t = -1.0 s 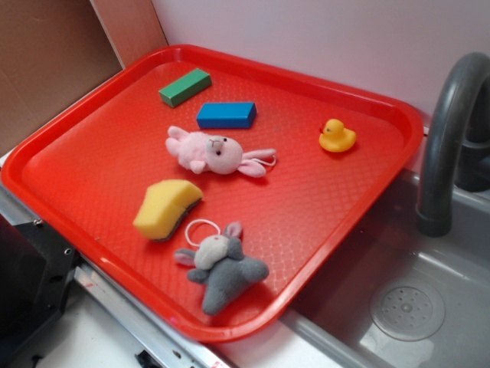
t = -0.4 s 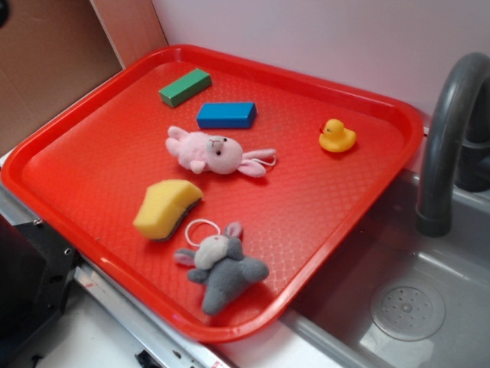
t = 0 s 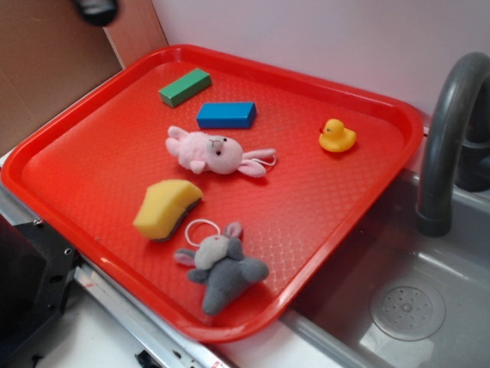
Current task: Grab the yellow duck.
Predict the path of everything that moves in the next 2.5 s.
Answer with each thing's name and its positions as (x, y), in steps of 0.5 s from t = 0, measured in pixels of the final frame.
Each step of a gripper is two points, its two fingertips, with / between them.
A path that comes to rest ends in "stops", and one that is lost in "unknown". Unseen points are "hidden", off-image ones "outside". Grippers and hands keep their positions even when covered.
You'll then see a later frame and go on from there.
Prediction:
yellow rubber duck: (337, 136) (337, 136) (337, 136) (337, 136) (331, 135) (315, 132)
black robot gripper: outside outside (289, 122)/(293, 76) (316, 155)/(326, 107) (320, 172)/(331, 125) (310, 167)/(319, 127)

